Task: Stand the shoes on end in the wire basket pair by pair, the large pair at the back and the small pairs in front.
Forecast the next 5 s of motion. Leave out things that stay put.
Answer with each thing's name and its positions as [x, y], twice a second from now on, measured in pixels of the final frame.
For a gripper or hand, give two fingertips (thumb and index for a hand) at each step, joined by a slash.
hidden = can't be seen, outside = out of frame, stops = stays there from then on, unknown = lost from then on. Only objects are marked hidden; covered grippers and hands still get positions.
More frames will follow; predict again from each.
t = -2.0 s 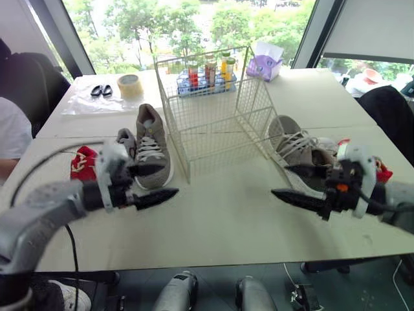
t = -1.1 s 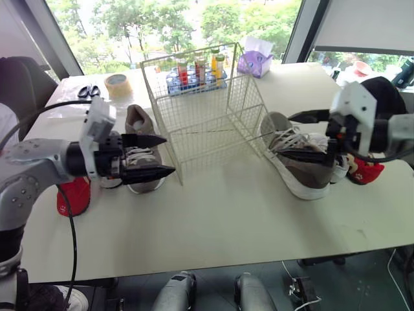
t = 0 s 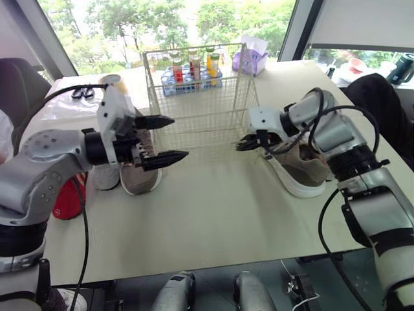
white wire basket: [202, 110] [195, 123] [199, 124] [200, 124] [204, 124] [201, 124] [200, 124] [196, 124] [199, 124] stops
large grey-brown sneaker: [292, 154] [291, 154] [292, 154] [295, 155] [298, 156] [294, 154] [300, 120] [299, 34] [201, 86] [195, 89] [198, 74]
large grey-brown sneaker: [139, 151] [131, 155] [133, 154] [134, 153] [137, 152] [135, 153] stops
left gripper: [175, 121]/[189, 153] [177, 115]/[191, 146] [180, 117]/[193, 150] [183, 120]/[196, 152] [187, 125]/[198, 156] [190, 129]/[200, 160] [188, 119]/[200, 149] [163, 75]/[178, 93] [149, 77]/[155, 72] [149, 83]/[155, 80] [148, 81]/[154, 77]
right gripper: [239, 141]/[235, 149] [229, 165]/[228, 170] [228, 170]/[228, 176] [273, 113]/[256, 136] [315, 137]/[292, 155] [315, 163]/[299, 174] [327, 132]/[316, 138] [354, 34]/[342, 45] [270, 79]/[260, 96] [268, 47]/[254, 99] [259, 36]/[246, 68]

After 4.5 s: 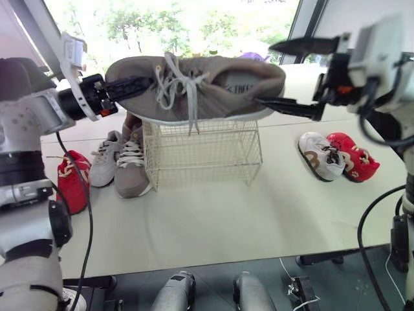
large grey-brown sneaker: [195, 89] [198, 74] [201, 59] [205, 48] [212, 54] [219, 61] [226, 67] [235, 69] [244, 71] [237, 78] [243, 78]
small white sneaker: [322, 156] [321, 156] [320, 156] [319, 155] [317, 155] [316, 154] [315, 154] [316, 154] [317, 154] [314, 153] [319, 155]
small white sneaker: [105, 159] [105, 160] [104, 160] [103, 160] [101, 161] [100, 162] [98, 163] [99, 162] [100, 161] [97, 163] [103, 161]
small red sneaker: [353, 157] [352, 157] [351, 157] [350, 156] [347, 155] [345, 154] [344, 154] [345, 154] [347, 155] [343, 153] [349, 155]
left gripper: [149, 83]/[155, 80] [148, 81]/[154, 77] [148, 78]/[153, 73] [148, 79]/[153, 73] [148, 91]/[156, 88] [148, 104]/[158, 103] [150, 114]/[161, 115] [154, 114]/[167, 118] [158, 115]/[172, 120] [165, 115]/[179, 121] [128, 86]/[153, 92]
right gripper: [268, 47]/[254, 99] [259, 36]/[246, 68] [249, 25]/[239, 37] [241, 18]/[231, 16] [242, 27]/[228, 38] [242, 35]/[224, 60] [245, 43]/[223, 78] [256, 47]/[235, 81] [266, 51]/[247, 84] [276, 71]/[265, 102] [276, 86]/[252, 99]

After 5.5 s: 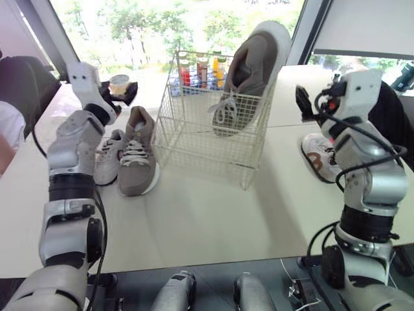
white wire basket: [212, 119] [207, 119] [204, 122] [204, 124] [209, 124] [211, 124] [211, 124] [211, 124] [215, 124] stops
large grey-brown sneaker: [250, 78] [244, 78] [233, 80] [231, 82] [236, 82] [238, 82] [239, 82] [239, 82] [243, 82] stops
large grey-brown sneaker: [138, 153] [134, 155] [129, 156] [131, 155] [135, 153] [137, 152] [128, 131] [106, 79] [135, 6] [193, 10] [193, 43]
small white sneaker: [325, 157] [320, 155] [314, 154] [317, 155] [321, 156] [323, 157] [323, 157] [323, 157] [327, 159] stops
small white sneaker: [109, 157] [104, 160] [98, 162] [101, 161] [105, 159] [107, 158] [108, 158] [108, 157] [114, 154] [111, 155] [114, 157]
small red sneaker: [355, 159] hidden hidden [346, 155] [352, 157] [354, 158] [354, 159] [354, 159] [359, 161] stops
left gripper: [109, 82]/[137, 82] [128, 104]/[155, 111] [126, 123]/[153, 130] [114, 118]/[141, 125] [108, 113]/[134, 118] [125, 136]/[147, 140] [124, 123]/[134, 124] [98, 73]/[105, 76] outside [164, 0]/[177, 0] [165, 21]/[193, 27]
right gripper: [325, 89]/[298, 86] [295, 101]/[270, 109] [280, 101]/[256, 111] [288, 99]/[262, 111] [302, 83]/[276, 100] [290, 49]/[270, 75] [287, 48]/[265, 73] [278, 49]/[257, 73] [276, 47]/[253, 72] [281, 45]/[256, 71] [285, 47]/[260, 72]

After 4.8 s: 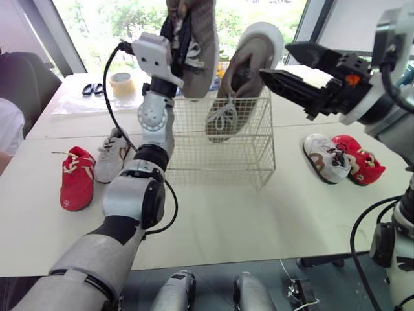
large grey-brown sneaker: [194, 31] [192, 62] [187, 70] [181, 78] [179, 81] stops
small white sneaker: [327, 159] [326, 161] [324, 159] [323, 157] [321, 157] [341, 74] [276, 58] [217, 97] [207, 119] [205, 104] [204, 89]
left gripper: [170, 14]/[190, 16] [157, 32]/[198, 45] [172, 75]/[202, 92] [187, 118]/[207, 139] [193, 137]/[209, 160] [186, 119]/[201, 135] [178, 102]/[192, 110] [178, 102]/[190, 106] [181, 107]/[191, 107] [181, 94]/[190, 93] [182, 81]/[189, 79]
right gripper: [284, 46]/[259, 72] [287, 47]/[261, 73] [309, 93]/[286, 113] [331, 138]/[311, 152] [336, 160]/[322, 169] [354, 86]/[343, 92] [305, 72]/[295, 83] [253, 101]/[247, 122] [239, 110]/[235, 137] [234, 89]/[229, 106] [229, 69]/[223, 74]

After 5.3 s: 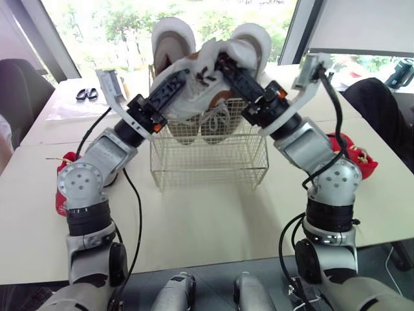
white wire basket: [209, 126] [209, 126] [209, 126] [209, 126] [209, 126] [211, 126] [212, 126] [216, 126] [219, 126] stops
large grey-brown sneaker: [235, 82] [236, 82] [235, 82] [236, 82] [238, 82] [239, 82] [241, 82] [245, 83] [249, 84] stops
large grey-brown sneaker: [176, 80] [177, 80] [176, 80] [176, 80] [177, 80] [179, 80] [181, 80] [185, 80] [190, 80] [193, 81] [194, 82]
small white sneaker: [202, 80] [237, 86] [235, 119] [235, 127] [238, 128] [239, 128] [241, 128] [244, 128] [248, 128] stops
small white sneaker: [105, 160] [106, 160] [105, 160] [105, 160] [107, 159] [109, 158] [116, 153] [141, 132] [166, 111] [185, 95] [184, 94]
small red sneaker: [351, 157] [351, 157] [350, 156] [350, 157] [352, 157] [353, 158] [354, 159] [358, 161] [361, 163] stops
left gripper: [182, 74]/[188, 70] [167, 122]/[180, 129] [168, 123]/[182, 133] [158, 124]/[176, 134] [127, 128]/[149, 135] [105, 142]/[122, 143] [113, 146]/[125, 147] [136, 127]/[148, 127] [159, 107]/[172, 107] [177, 93]/[190, 92] [177, 91]/[189, 89]
right gripper: [226, 57]/[219, 55] [250, 65]/[245, 74] [243, 96]/[240, 118] [251, 95]/[245, 129] [276, 73]/[265, 115] [266, 78]/[259, 123] [268, 77]/[257, 122] [265, 76]/[254, 120] [261, 76]/[251, 119] stops
human hand: outside outside [18, 96]/[10, 89] [17, 96]/[9, 89] [18, 97]/[10, 91] [13, 100]/[5, 94] [9, 103]/[2, 97] [15, 101]/[7, 94] [21, 99]/[12, 92] [25, 99]/[16, 92] [18, 104]/[9, 97]

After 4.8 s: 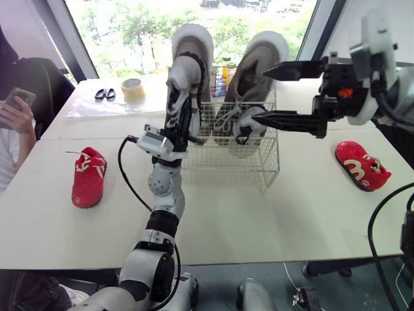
white wire basket: [221, 128] [222, 124] [222, 124] [218, 124] [215, 124] [213, 124] stops
large grey-brown sneaker: [250, 87] [252, 83] [254, 83] [251, 83] [248, 83] [245, 83] stops
large grey-brown sneaker: [193, 84] [195, 78] [197, 78] [191, 78] [187, 77] [185, 77] stops
small white sneaker: [249, 130] [250, 128] [250, 128] [247, 128] [244, 128] [242, 128] stops
small white sneaker: [185, 99] [183, 87] [190, 106] [192, 115] [192, 121] [190, 121] stops
small red sneaker: [362, 166] [364, 165] [365, 166] [362, 164] [360, 163] [358, 161] [357, 160] [328, 148] [260, 119] [210, 106] [209, 108]
left gripper: [177, 97]/[190, 95] [176, 82]/[188, 80] [173, 79]/[206, 87] [161, 96]/[190, 104] [163, 114]/[183, 126] [182, 133]/[191, 154] [188, 146]/[197, 169] [182, 139]/[193, 157] [171, 116]/[181, 125] [165, 106]/[175, 109] [171, 112]/[180, 112]
right gripper: [262, 74]/[251, 117] [259, 77]/[249, 121] [259, 78]/[248, 122] [270, 81]/[258, 122] [317, 98]/[296, 127] [379, 137]/[350, 147] [378, 162]/[358, 170] [351, 151]/[339, 160] [296, 119]/[283, 133] [256, 100]/[245, 119] [260, 92]/[247, 136]
human hand: [25, 104]/[15, 97] [9, 104]/[1, 97] [6, 106]/[0, 100] outside outside outside outside outside outside outside outside

